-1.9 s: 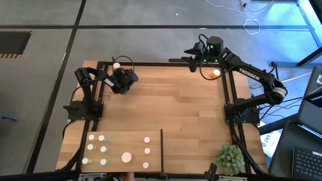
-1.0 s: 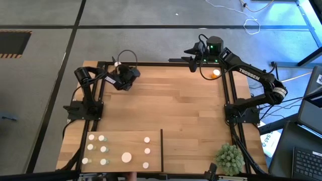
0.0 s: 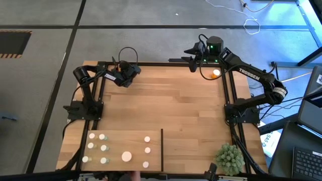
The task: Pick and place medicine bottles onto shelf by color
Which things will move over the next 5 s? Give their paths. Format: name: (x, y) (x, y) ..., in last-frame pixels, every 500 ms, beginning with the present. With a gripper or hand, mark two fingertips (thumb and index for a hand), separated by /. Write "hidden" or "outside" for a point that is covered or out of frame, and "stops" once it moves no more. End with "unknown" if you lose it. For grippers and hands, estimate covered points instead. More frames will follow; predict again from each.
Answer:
robot's left gripper: (119, 64)/(129, 64) (120, 65)/(129, 65) (120, 68)/(129, 67) (121, 71)/(130, 69) (123, 71)/(130, 70) (125, 72)/(130, 71) (127, 72)/(129, 72) (130, 75)/(130, 75) (126, 71)/(127, 71) (126, 73)/(126, 73) (123, 73)/(125, 73)

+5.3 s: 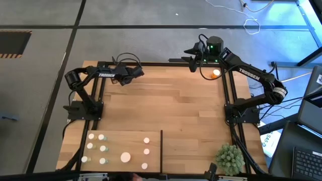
robot's left gripper: (122, 74)/(127, 73) (123, 77)/(130, 74) (124, 77)/(130, 73) (126, 78)/(132, 73) (126, 78)/(133, 75) (124, 73)/(132, 73) (122, 73)/(129, 70) (124, 76)/(130, 72) (120, 81)/(126, 77) (123, 76)/(128, 71) (123, 73)/(127, 68)

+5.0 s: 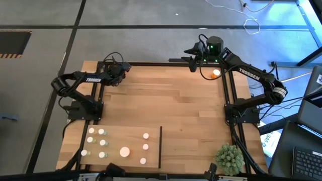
human hand: outside outside (119, 179)/(123, 167) (122, 174)/(123, 166) (123, 173)/(123, 165) (122, 175)/(124, 164) (124, 174)/(125, 164) (125, 174)/(125, 165) (122, 178)/(124, 163) stops

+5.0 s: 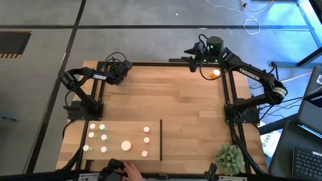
orange medicine bottle with white cap: hidden hidden hidden (129, 70) (139, 72) (146, 80) (148, 83) stops
human hand: (123, 177)/(124, 162) (124, 176)/(124, 161) (124, 175)/(123, 161) (127, 173)/(126, 165) (131, 180)/(132, 173) outside outside outside outside outside outside
robot's left gripper: (123, 71)/(127, 66) (124, 71)/(128, 65) (124, 70)/(127, 66) (128, 71)/(130, 67) (135, 76)/(138, 74) (141, 85)/(144, 84) (144, 88)/(147, 87) (141, 80)/(144, 80) (141, 75)/(144, 75) (135, 71)/(140, 72) (137, 76)/(141, 77)

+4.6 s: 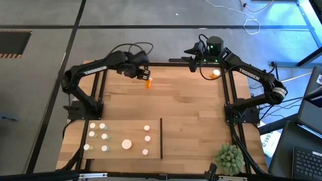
robot's left gripper: (136, 74)/(140, 75) (137, 76)/(141, 77) (139, 80)/(144, 81) (144, 80)/(149, 81) (146, 80)/(150, 81) (149, 81)/(153, 82) (145, 79)/(153, 80) (146, 78)/(155, 80) (146, 81)/(155, 83) (147, 79)/(155, 81) (149, 78)/(157, 81)
robot's right gripper: (181, 57)/(184, 52) (181, 57)/(184, 52) (181, 70)/(180, 63) (185, 74)/(183, 68) (184, 67)/(185, 61) stops

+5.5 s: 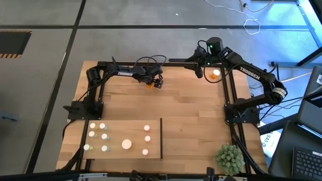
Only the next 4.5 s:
orange medicine bottle with white cap: (151, 83) (151, 83) (151, 83) hidden hidden (139, 83) (134, 93) (127, 105) (125, 109) (127, 113)
robot's left gripper: (150, 80)/(157, 83) (150, 80)/(157, 83) (153, 82)/(157, 83) (152, 78)/(156, 80) (147, 72)/(151, 75) (141, 79)/(145, 83) (139, 90)/(143, 94) (133, 101)/(136, 106) (130, 106)/(134, 111) (132, 109)/(136, 114)
robot's right gripper: (184, 67)/(185, 61) (184, 67)/(185, 61) (184, 67)/(185, 61) (184, 67)/(185, 61) (184, 67)/(185, 61) (184, 67)/(185, 61) (184, 71)/(184, 66) (191, 89)/(185, 83) (184, 92)/(179, 85) (182, 91)/(178, 84)

